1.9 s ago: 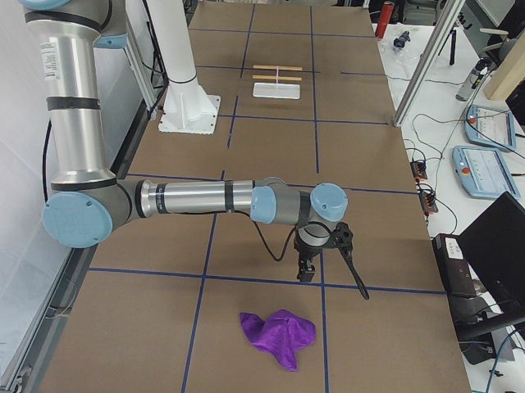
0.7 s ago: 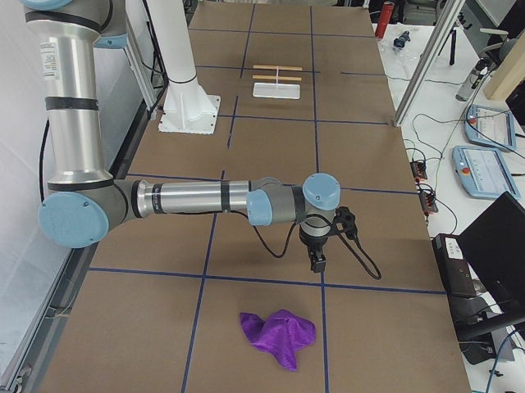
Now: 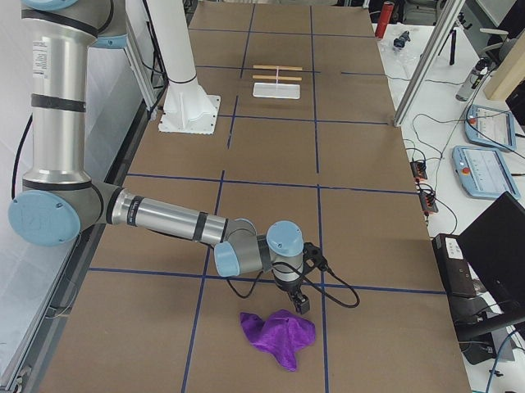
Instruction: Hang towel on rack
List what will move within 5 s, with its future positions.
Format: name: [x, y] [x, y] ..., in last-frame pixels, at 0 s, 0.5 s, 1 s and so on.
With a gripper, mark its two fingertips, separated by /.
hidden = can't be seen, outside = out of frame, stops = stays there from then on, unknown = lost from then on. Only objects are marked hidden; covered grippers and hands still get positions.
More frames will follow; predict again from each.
purple towel: [279, 336] [279, 336] [295, 299] [313, 256] [324, 205] [313, 155] [304, 121] [302, 108] [299, 96] [297, 90] [296, 94]
left gripper: [301, 312]/[305, 312] [293, 326]/[297, 325] [305, 287]/[309, 287] [319, 239]/[323, 240] [327, 186]/[331, 187] [315, 137]/[319, 138] [305, 103]/[308, 104] [302, 91]/[306, 91] [299, 78]/[303, 79] [297, 72]/[301, 73] [294, 73]/[301, 76]
right gripper: outside outside outside outside [313, 7]/[316, 7] [308, 26]/[314, 27] [304, 48]/[312, 49] [303, 57]/[311, 59] [302, 66]/[310, 69] [301, 71]/[309, 74] [302, 71]/[308, 73]

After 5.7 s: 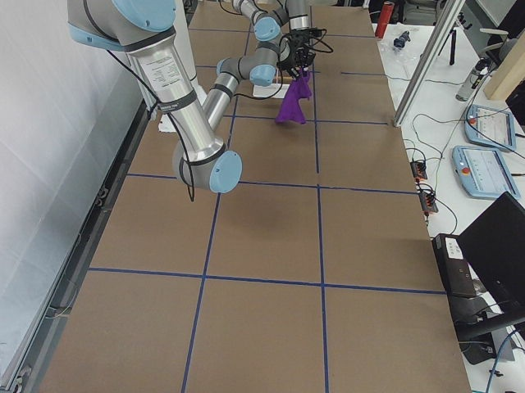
purple towel: [294, 100] [290, 93] [290, 84] [290, 78] [290, 77] [291, 79] stops
left gripper: [290, 75]/[300, 79] [285, 92]/[298, 102] [298, 130]/[314, 142] [307, 157]/[326, 171] [311, 174]/[332, 189] [312, 185]/[333, 202] [306, 216]/[322, 230] [295, 264]/[303, 269] [291, 285]/[296, 286] stops
right gripper: [303, 71]/[306, 72] [299, 66]/[302, 66] [294, 58]/[297, 59] [293, 54]/[296, 54] [294, 51]/[297, 52] [294, 50]/[299, 53] [293, 37]/[299, 41] [293, 16]/[297, 18] outside outside outside

